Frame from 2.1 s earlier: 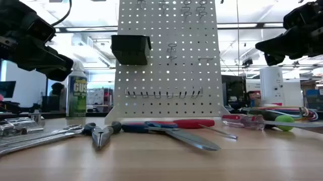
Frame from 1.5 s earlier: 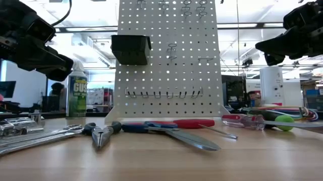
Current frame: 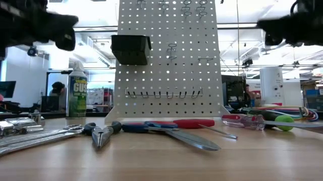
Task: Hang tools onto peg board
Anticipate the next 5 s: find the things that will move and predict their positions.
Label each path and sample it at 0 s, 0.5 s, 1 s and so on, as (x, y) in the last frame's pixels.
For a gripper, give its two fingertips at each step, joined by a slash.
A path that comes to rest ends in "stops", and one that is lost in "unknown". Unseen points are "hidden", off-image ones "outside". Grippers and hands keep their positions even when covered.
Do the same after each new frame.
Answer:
green and black screwdriver: (281, 121) (281, 121) (281, 121) (281, 121) (281, 121) (281, 120) (283, 120) (287, 113) (257, 84) hidden hidden
robot's left gripper: (76, 15)/(76, 15) (82, 11)/(82, 11) (96, 38)/(96, 38) (92, 43)/(92, 43) (105, 84)/(105, 84) (93, 94)/(93, 94) (89, 94)/(89, 94) (89, 95)/(89, 95) (90, 84)/(90, 84) (87, 75)/(87, 75) (86, 85)/(86, 85)
robot's right gripper: (256, 22)/(256, 22) (245, 58)/(245, 58) (246, 72)/(246, 72) (260, 83)/(260, 84) (259, 97)/(270, 115) (249, 109)/(262, 113) (256, 127)/(267, 129) (261, 131)/(265, 131) (219, 68)/(221, 72) outside outside

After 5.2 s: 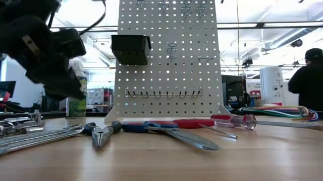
screwdriver with clear red handle: (258, 122) (258, 122) (258, 122) (258, 122) (258, 122) (258, 122) (258, 122) (258, 122) (258, 122) (258, 122) (254, 112)
robot's left gripper: (81, 99)/(81, 99) (73, 118)/(73, 118) (67, 123)/(67, 123) (66, 121)/(66, 121) (66, 121)/(66, 121) (65, 118)/(65, 118) (74, 113)/(74, 113) (100, 90)/(100, 90) (117, 80)/(117, 80) (122, 76)/(122, 76) (124, 76)/(124, 76)
robot's right gripper: outside outside outside outside outside outside outside (220, 3)/(217, 14) (228, 71)/(230, 79) (222, 104)/(227, 111) (220, 127)/(226, 131)

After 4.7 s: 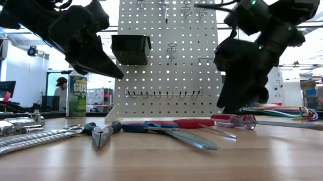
screwdriver with clear red handle: (258, 122) (251, 106) (244, 89) hidden hidden hidden hidden hidden hidden hidden hidden
robot's left gripper: (122, 77)/(122, 77) (126, 74)/(126, 74) (132, 65)/(132, 65) (135, 59)/(135, 59) (135, 62)/(135, 62) (133, 65)/(133, 65) (129, 64)/(129, 64) stops
robot's right gripper: (219, 109)/(224, 116) (223, 126)/(226, 128) (202, 77)/(202, 80) outside outside outside outside outside outside outside outside

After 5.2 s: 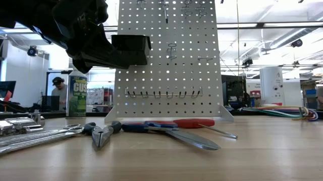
screwdriver with clear red handle: hidden (186, 4) (187, 10) (186, 11) (185, 11) (185, 11) (186, 11) stops
robot's left gripper: (128, 66)/(128, 66) (129, 66)/(129, 66) (129, 66)/(129, 66) (131, 64)/(131, 64) (129, 67)/(129, 67) (126, 69)/(126, 69) (120, 68)/(120, 68) (120, 68)/(120, 68) (119, 68)/(119, 68) (116, 67)/(116, 67) (116, 67)/(116, 67)

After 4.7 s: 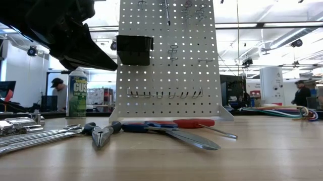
red T-handle hex key: (202, 126) (202, 126) (202, 126) (202, 126) (202, 126) (202, 126) (201, 125) (194, 79) (190, 30) (192, 6) (196, 4)
robot's left gripper: (116, 67)/(116, 67) (116, 67)/(116, 67) (113, 67)/(113, 67) (111, 68)/(111, 68) (126, 50)/(126, 50) (134, 63)/(134, 63) (138, 66)/(138, 66) (140, 64)/(140, 64) (157, 33)/(157, 32) (176, 28)/(178, 20) (202, 20)/(203, 12)
robot's right gripper: outside outside outside (219, 48)/(216, 52) (209, 96)/(203, 97) (209, 129)/(201, 127) (205, 126)/(203, 125) (197, 80)/(196, 79) (193, 20)/(193, 19) outside outside

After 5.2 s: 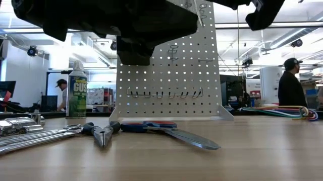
red T-handle hex key: (197, 6) (193, 12) (192, 13) (183, 18) (166, 24) (181, 15) (183, 17) (184, 14) (186, 9) (188, 6) hidden
robot's left gripper: (194, 24)/(195, 17) (192, 18)/(192, 10) (197, 3)/(197, 2) (179, 34)/(179, 34) (167, 37)/(167, 37) (181, 30)/(181, 30) (181, 28)/(181, 28) (183, 27)/(183, 27) (183, 29)/(183, 29) (183, 24)/(186, 24) (185, 18)/(190, 18)
robot's right gripper: outside outside outside outside outside/(201, 6) outside/(195, 4) (189, 1)/(197, 13) (189, 1)/(195, 9) (191, 6)/(192, 7) outside outside

